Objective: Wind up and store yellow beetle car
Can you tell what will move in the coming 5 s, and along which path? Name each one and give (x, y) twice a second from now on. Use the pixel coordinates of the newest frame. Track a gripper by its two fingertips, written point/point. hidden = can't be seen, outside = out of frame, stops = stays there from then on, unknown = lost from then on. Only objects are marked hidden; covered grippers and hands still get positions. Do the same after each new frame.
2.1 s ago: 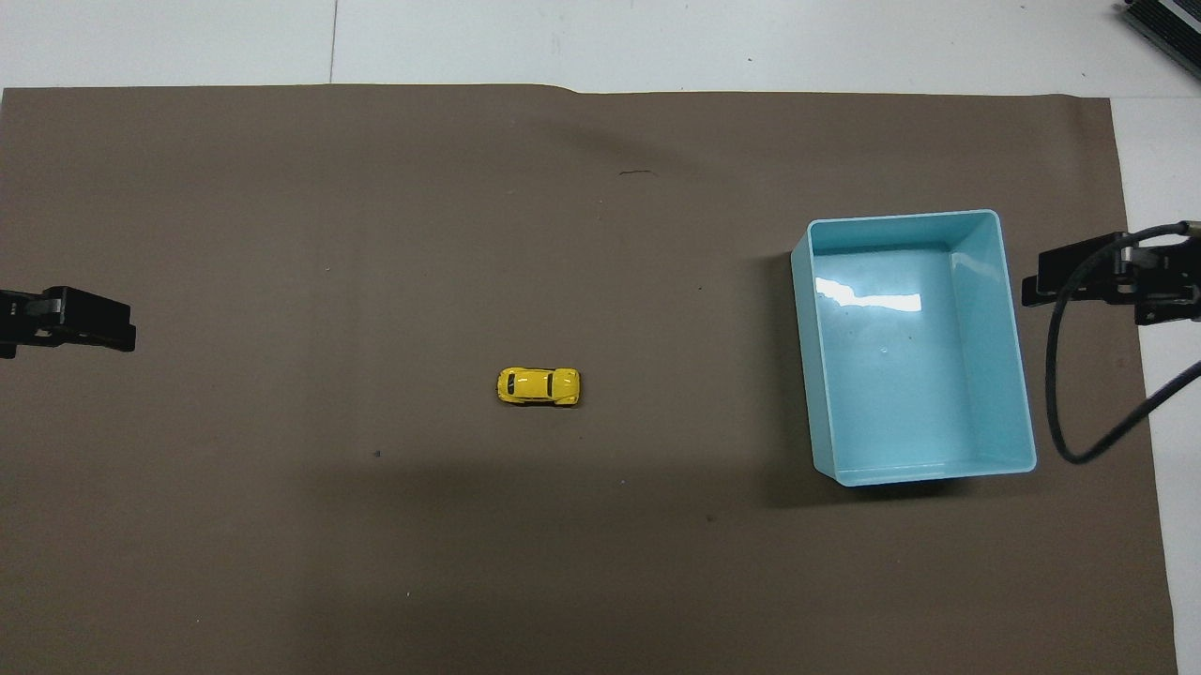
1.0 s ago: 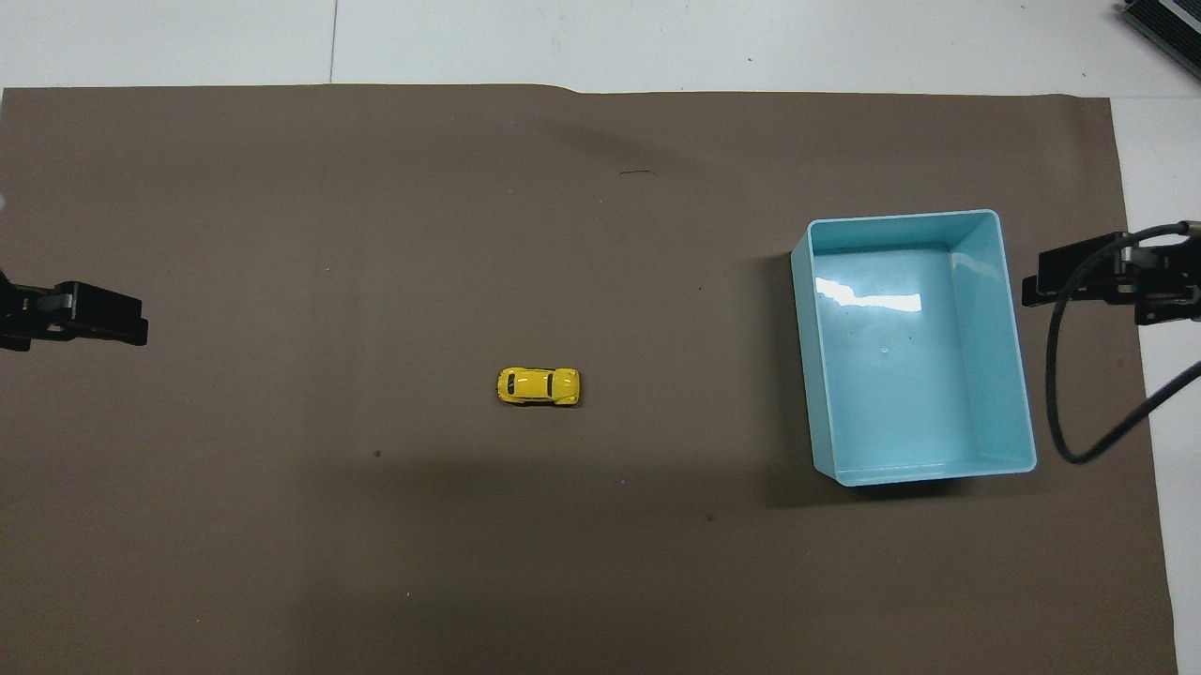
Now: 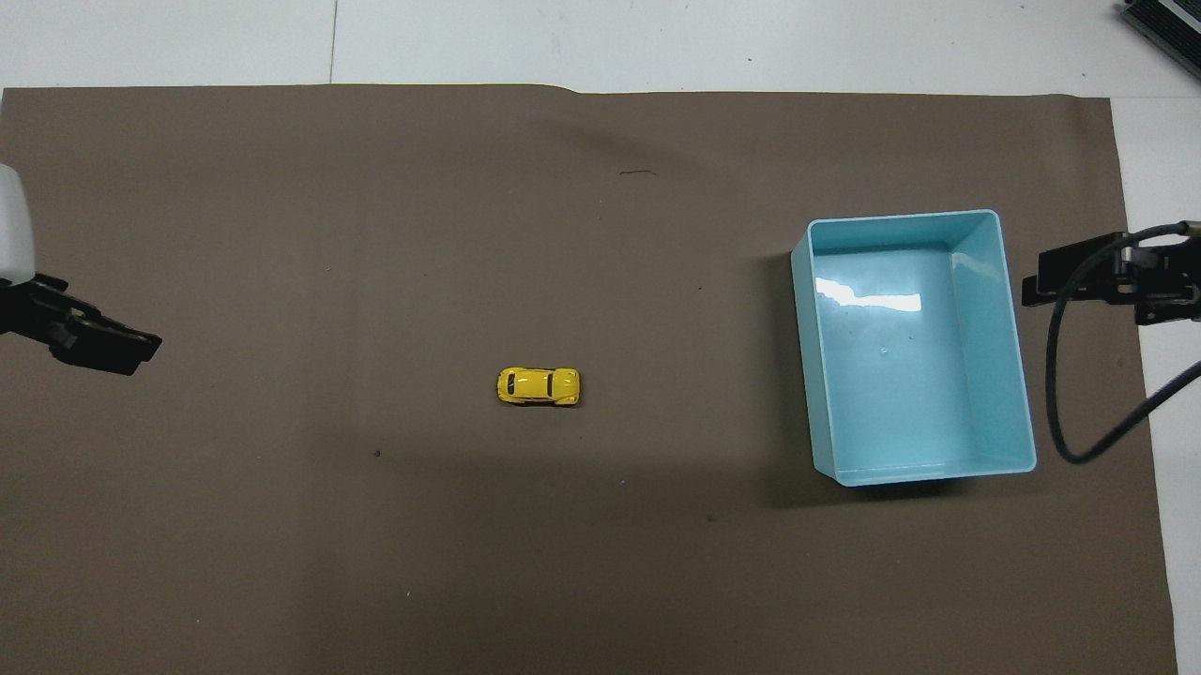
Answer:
yellow toy beetle car: (539, 386) (539, 386) (539, 386) (539, 386) (539, 386) (539, 386) (539, 386) (539, 386) hidden (495, 369) (445, 359)
robot's left gripper: (136, 343)/(39, 292) (138, 370)/(80, 288) (200, 376)/(157, 290) (248, 371)/(214, 288) (356, 374)/(333, 298) (461, 380)/(448, 311) (525, 398)/(514, 331) (531, 400)/(520, 345) (526, 386)/(520, 357) (484, 379)/(479, 350) (428, 366)/(425, 337)

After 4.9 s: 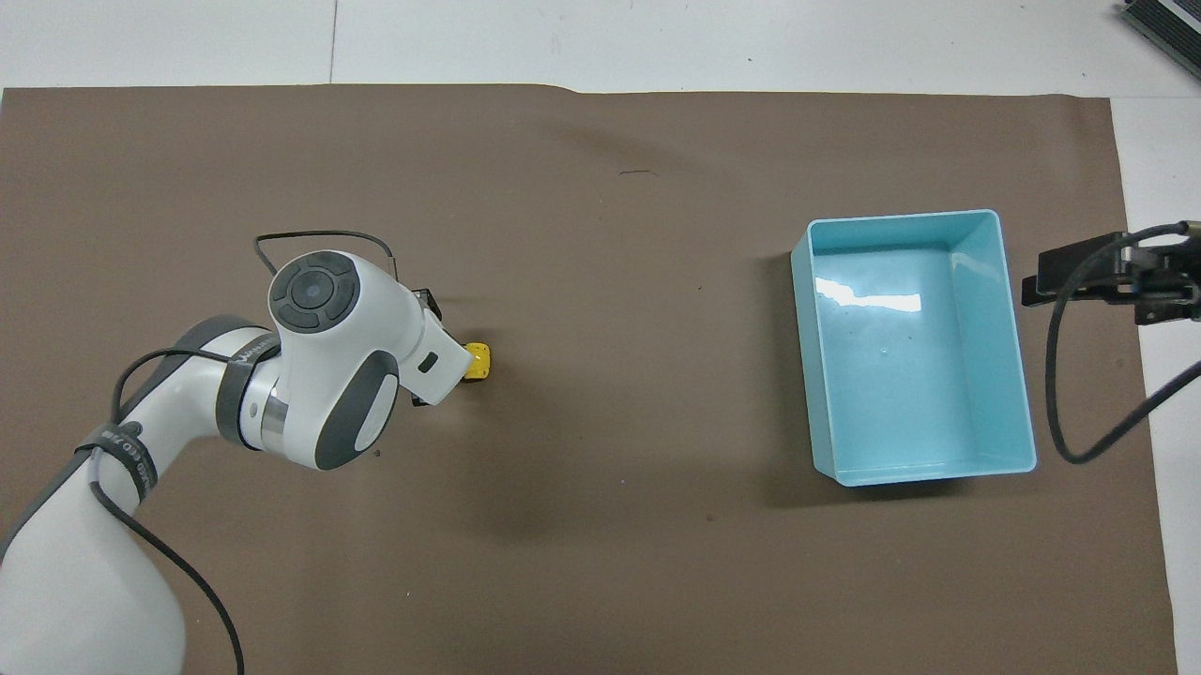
yellow toy beetle car: (448, 360) (428, 354) (557, 360) (742, 369) (754, 368) (761, 367) stops
robot's left gripper: (436, 368)/(433, 339) (401, 363)/(395, 314) (360, 323)/(318, 266) (246, 272)/(167, 254) (131, 301)/(24, 300) (91, 319)/outside stops
robot's right gripper: (1138, 310)/(1032, 293) (1138, 310)/(1032, 293) (1138, 310)/(1032, 293) (1138, 310)/(1032, 293) (1138, 310)/(1032, 293) (1138, 310)/(1032, 293) (1149, 318)/(1042, 300) (1107, 316)/(1008, 351) (1014, 287)/(960, 373) (908, 286)/(887, 374) (831, 278)/(818, 355)

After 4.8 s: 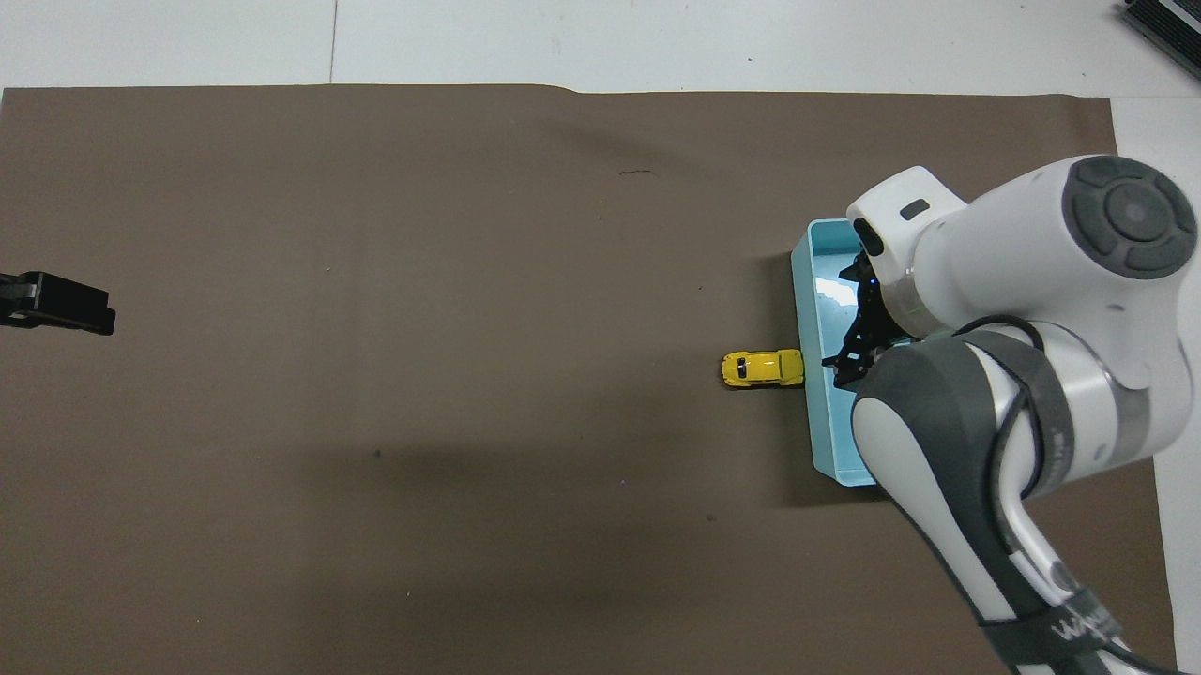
yellow toy beetle car: (764, 367) (764, 367) (764, 367) (764, 367) (759, 363) (742, 345) (770, 333) (869, 342) (901, 359) (888, 367) (884, 367)
robot's right gripper: (851, 280)/(836, 360) (809, 293)/(800, 366) (783, 318)/(776, 387) (770, 330)/(765, 395) (766, 347)/(763, 381) (742, 322)/(739, 355) (810, 311)/(808, 347) (903, 318)/(906, 353) (900, 341)/(904, 374) (884, 350)/(888, 381) (886, 333)/(892, 391)

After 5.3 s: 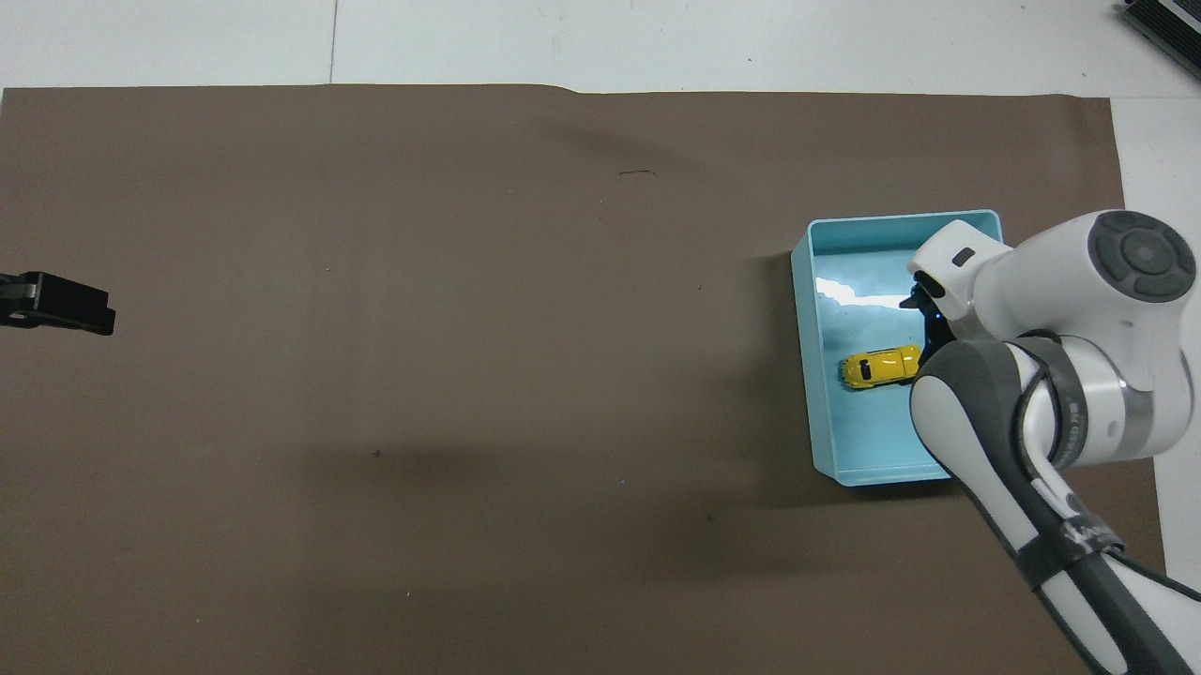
robot's right gripper: (908, 307)/(909, 378) (1019, 300)/(988, 375) (1083, 322)/(1016, 381) (1048, 319)/(963, 359) (1075, 335)/(980, 362) (1077, 339)/(980, 358) (1102, 341)/(1006, 356) (1103, 320)/(1004, 332) (1083, 326)/(983, 340) (1098, 326)/(997, 338) (1113, 325)/(1010, 336)

